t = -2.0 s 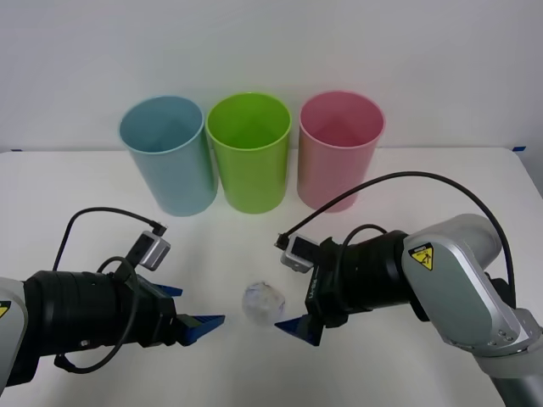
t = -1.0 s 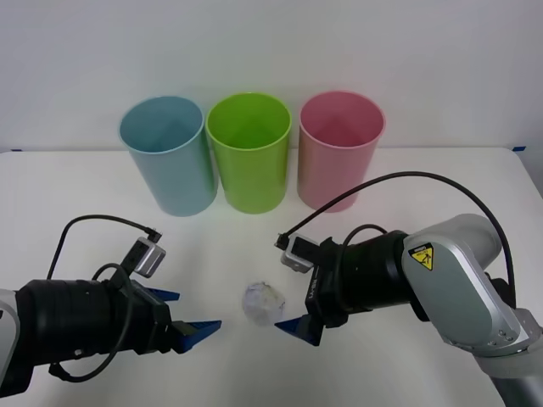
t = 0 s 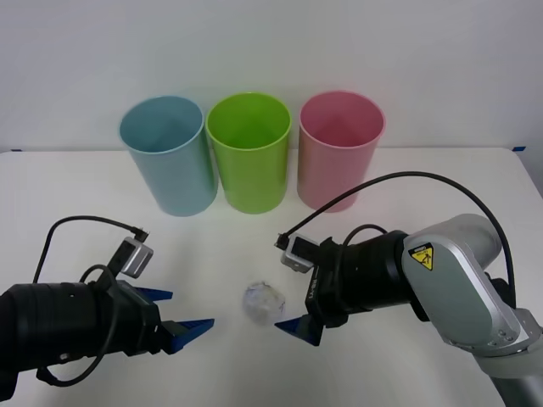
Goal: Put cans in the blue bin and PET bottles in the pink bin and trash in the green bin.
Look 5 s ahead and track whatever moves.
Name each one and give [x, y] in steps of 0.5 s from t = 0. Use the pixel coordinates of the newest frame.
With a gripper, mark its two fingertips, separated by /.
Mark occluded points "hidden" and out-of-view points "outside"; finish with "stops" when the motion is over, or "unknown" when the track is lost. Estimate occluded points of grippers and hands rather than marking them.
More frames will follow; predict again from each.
left gripper: [214, 321]/[172, 295] [202, 327]/[160, 299] [187, 337]/[147, 305] [171, 349]/[134, 314] [163, 356]/[129, 316] [155, 363]/[123, 317] [147, 368]/[118, 319] [140, 370]/[112, 318] [128, 377]/[101, 317] [116, 384]/[91, 316] [108, 390]/[82, 319]

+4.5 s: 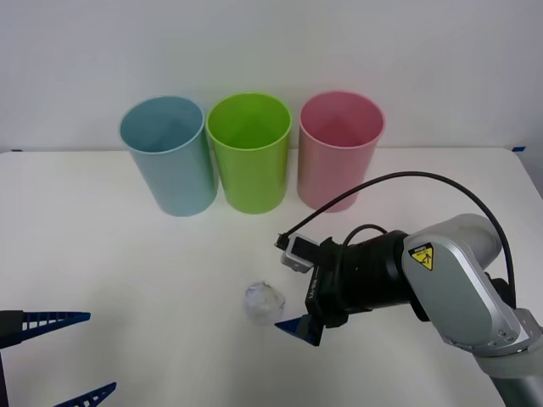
left gripper: [115, 385]/[90, 316] [107, 390]/[82, 320] [99, 395]/[74, 323] stops

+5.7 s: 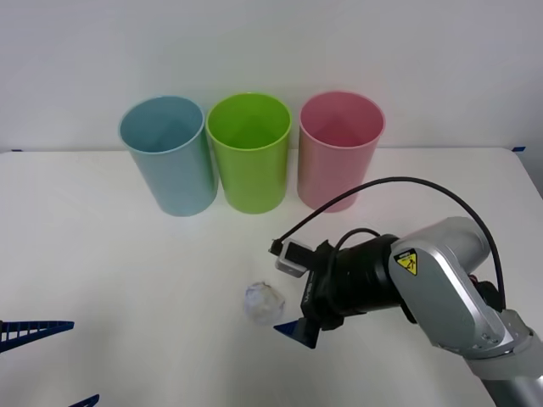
crumpled white paper ball: [264, 303] [264, 303] [264, 303] [264, 303] [264, 303] [264, 302] [264, 302] [263, 303] [259, 295] [255, 271] [250, 246]
right gripper: [274, 327]/[299, 271] [266, 328]/[290, 273] [258, 330]/[282, 275] [252, 330]/[277, 276] [248, 330]/[274, 277] [249, 328]/[272, 280] [250, 325]/[271, 284] [251, 323]/[268, 289] [249, 313]/[262, 282] [241, 289]/[254, 257] [234, 265]/[246, 231]

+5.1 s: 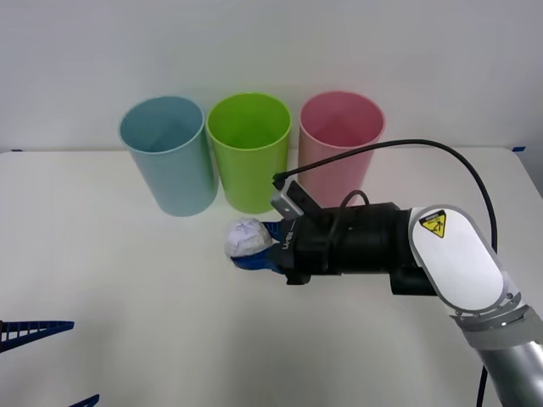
crumpled white paper ball: [249, 240] [245, 185] [243, 143] [242, 121] [242, 99] [242, 90] [242, 89] [243, 90] hidden hidden hidden
right gripper: [232, 259]/[244, 225] [225, 201]/[242, 172] [221, 158]/[241, 133] [223, 136]/[244, 112] [224, 114]/[247, 92] [225, 104]/[248, 84] [225, 104]/[249, 83] [224, 105]/[250, 83] [218, 106]/[253, 78] [212, 108]/[257, 74] [218, 111]/[263, 76]

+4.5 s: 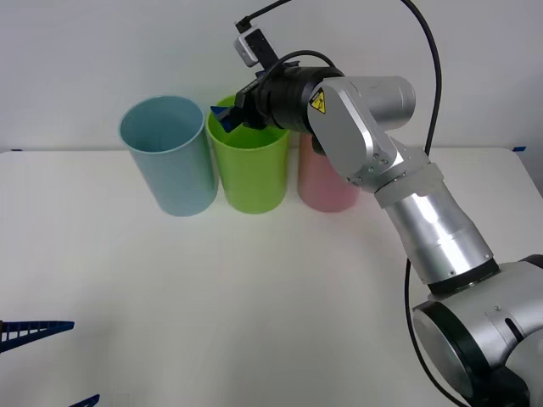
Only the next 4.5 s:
right gripper: [211, 108]/[256, 74] [218, 111]/[262, 76] [224, 114]/[268, 78] [259, 154]/[298, 110] [288, 215]/[317, 164] [285, 266]/[311, 213] [284, 311]/[306, 255] [288, 338]/[306, 278] [296, 344]/[311, 283] [311, 344]/[325, 284]

